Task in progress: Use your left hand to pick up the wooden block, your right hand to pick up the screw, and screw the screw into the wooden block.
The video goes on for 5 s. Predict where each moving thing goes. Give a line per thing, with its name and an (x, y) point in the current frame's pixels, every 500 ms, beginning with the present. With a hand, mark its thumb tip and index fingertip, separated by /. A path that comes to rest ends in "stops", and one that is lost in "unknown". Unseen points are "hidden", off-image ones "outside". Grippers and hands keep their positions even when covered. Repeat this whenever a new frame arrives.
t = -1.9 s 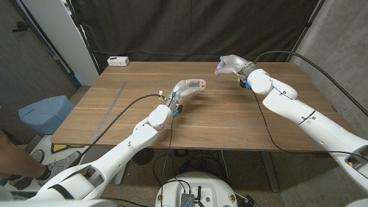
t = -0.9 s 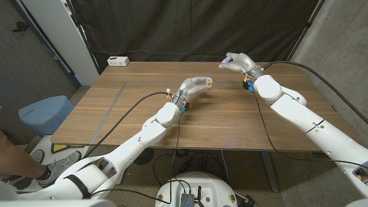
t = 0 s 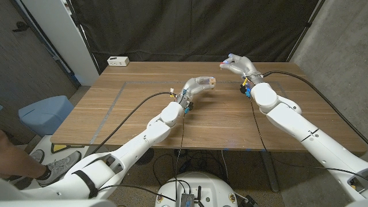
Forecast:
red screw: (222, 64) (221, 65) (220, 66) (219, 68) (217, 69) (216, 70) (215, 71) (214, 72) (215, 72) stops
right hand: (220, 66)/(224, 62) (219, 67)/(223, 63) (219, 68)/(223, 64) (217, 70)/(221, 66) (215, 71)/(219, 67) (214, 72)/(218, 68) (213, 73)/(217, 69) (212, 74)/(216, 70) (213, 75)/(217, 71) stops

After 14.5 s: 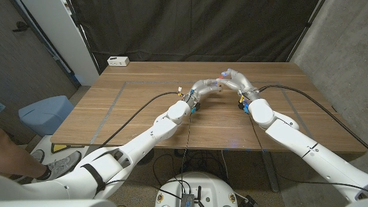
right hand: (217, 80)/(222, 74) (216, 78)/(222, 72) (218, 77)/(223, 70) (219, 76)/(225, 68) (221, 75)/(226, 67) (222, 74)/(226, 67) (222, 75)/(225, 67) (221, 76)/(224, 69) (221, 78)/(223, 72) (222, 79)/(223, 74) (223, 80)/(224, 76)

